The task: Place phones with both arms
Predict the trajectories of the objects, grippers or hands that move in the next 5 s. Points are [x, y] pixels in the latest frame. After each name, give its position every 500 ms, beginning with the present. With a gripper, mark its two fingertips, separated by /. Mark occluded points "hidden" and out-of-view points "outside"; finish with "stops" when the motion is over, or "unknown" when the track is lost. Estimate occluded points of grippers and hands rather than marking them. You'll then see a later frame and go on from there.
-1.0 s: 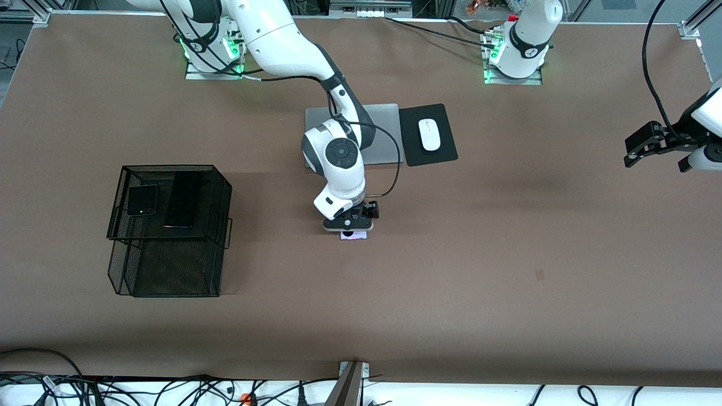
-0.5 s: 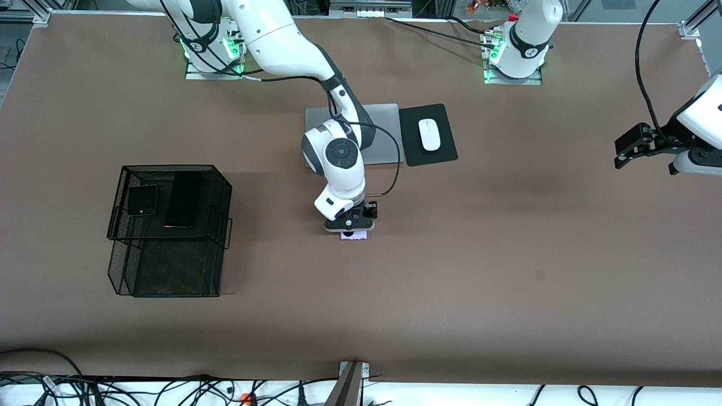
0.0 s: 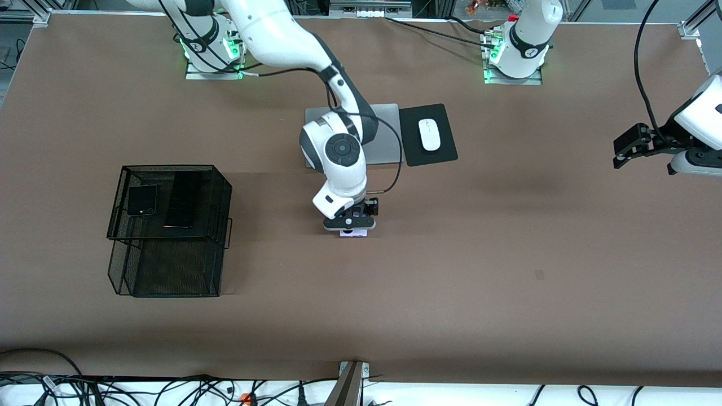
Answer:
lavender folded flip phone: [354, 224] [295, 215] [213, 225] [145, 255] [159, 270] [170, 267] stops
robot's right gripper: [339, 218]/[365, 218] [303, 196]/[333, 197] [189, 215]/[223, 214] [117, 248]/[150, 247] [148, 260]/[176, 260] [155, 261]/[186, 263] [140, 262]/[173, 262] [103, 229]/[140, 229] [77, 185]/[120, 186] [46, 148]/[90, 149] [38, 139]/[84, 141]

